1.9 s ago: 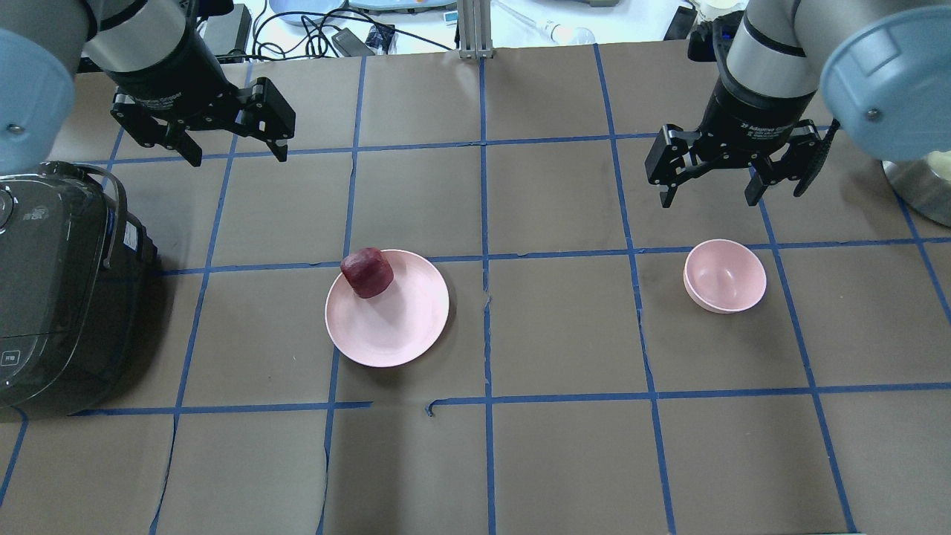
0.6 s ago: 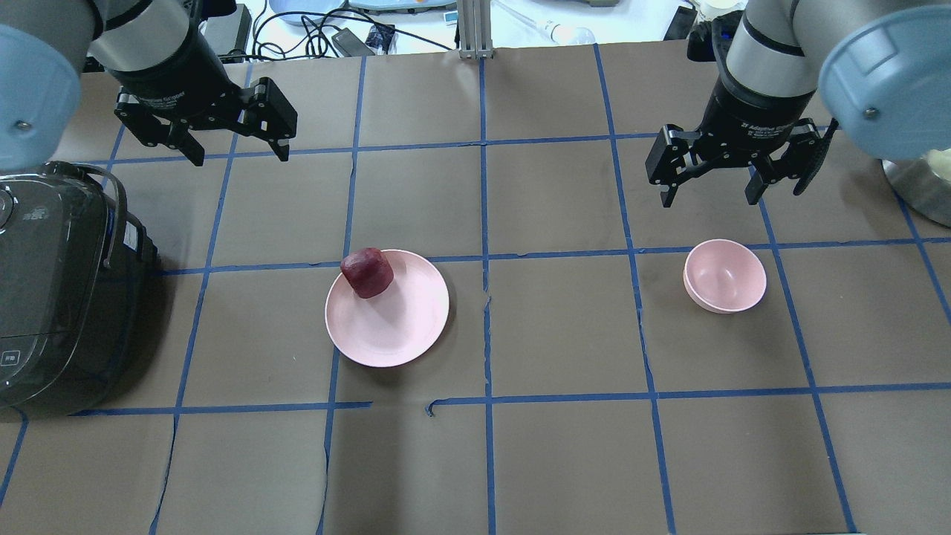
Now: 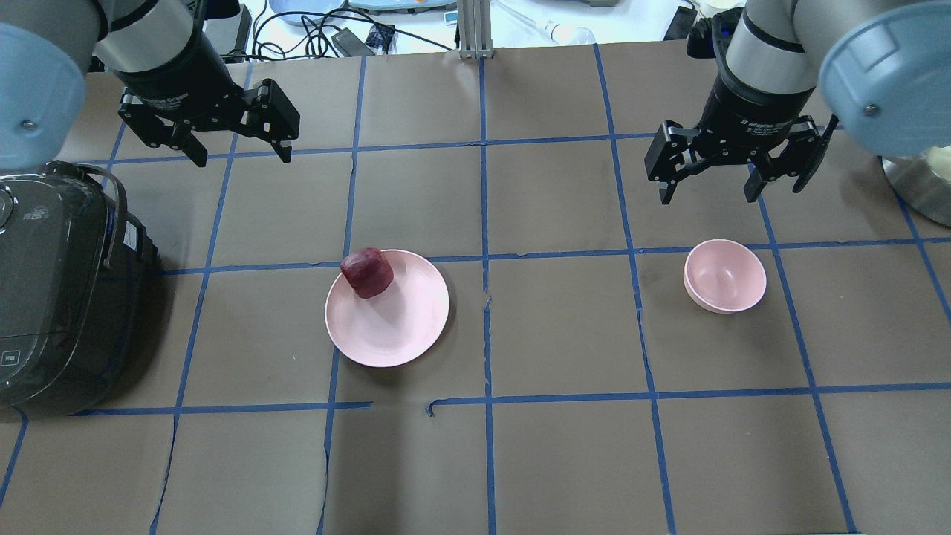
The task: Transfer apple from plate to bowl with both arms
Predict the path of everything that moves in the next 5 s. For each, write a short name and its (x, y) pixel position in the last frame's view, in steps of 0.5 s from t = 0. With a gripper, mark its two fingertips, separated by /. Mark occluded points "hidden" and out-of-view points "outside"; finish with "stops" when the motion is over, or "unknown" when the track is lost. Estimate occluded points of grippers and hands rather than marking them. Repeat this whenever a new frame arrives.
small pink bowl: (725, 276) (725, 276) (725, 276) (725, 276) (725, 276) (725, 276) (725, 276) (722, 272) (691, 259) (648, 257) (614, 272)
robot's left gripper: (209, 161)/(286, 156) (210, 162)/(287, 157) (211, 162)/(287, 157) (230, 163)/(305, 152) (267, 169)/(337, 150) (304, 205)/(365, 181) (333, 240)/(387, 215) (342, 266)/(393, 243) (344, 275)/(395, 254) (347, 280)/(396, 260) (347, 281)/(389, 265)
robot's right gripper: (666, 198)/(744, 197) (667, 199)/(745, 198) (672, 185)/(749, 181) (729, 176)/(800, 168) (747, 191)/(806, 181) (732, 247)/(784, 236) (729, 273)/(777, 264) (742, 274)/(758, 271) (733, 254)/(735, 254) (654, 253)/(657, 252) (615, 270)/(617, 270)

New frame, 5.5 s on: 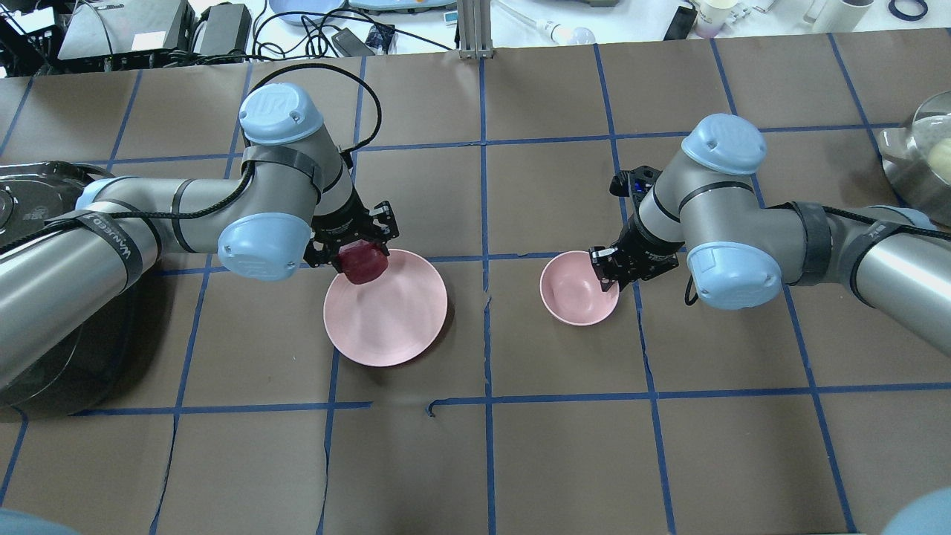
red apple: (363, 260) (372, 217) (434, 196) (524, 195) (581, 228) (586, 256) (582, 273) (578, 284) stops
robot's left gripper: (344, 267)/(385, 252) (349, 225)/(392, 206) (411, 207)/(452, 179) (504, 206)/(544, 173) (564, 240)/(605, 210) (564, 266)/(604, 240) (561, 276)/(601, 253) (556, 279)/(609, 251) (535, 250)/(592, 226) (432, 197)/(494, 182) (307, 153)/(378, 141)
robot's right gripper: (608, 285)/(614, 285) (601, 260)/(646, 260) (630, 212)/(689, 210) (675, 162)/(746, 160) (703, 144)/(780, 140) (708, 146)/(785, 143) (707, 148)/(783, 145) (706, 147)/(782, 145) (705, 141)/(782, 138) (668, 150)/(745, 145) (648, 157)/(725, 150)

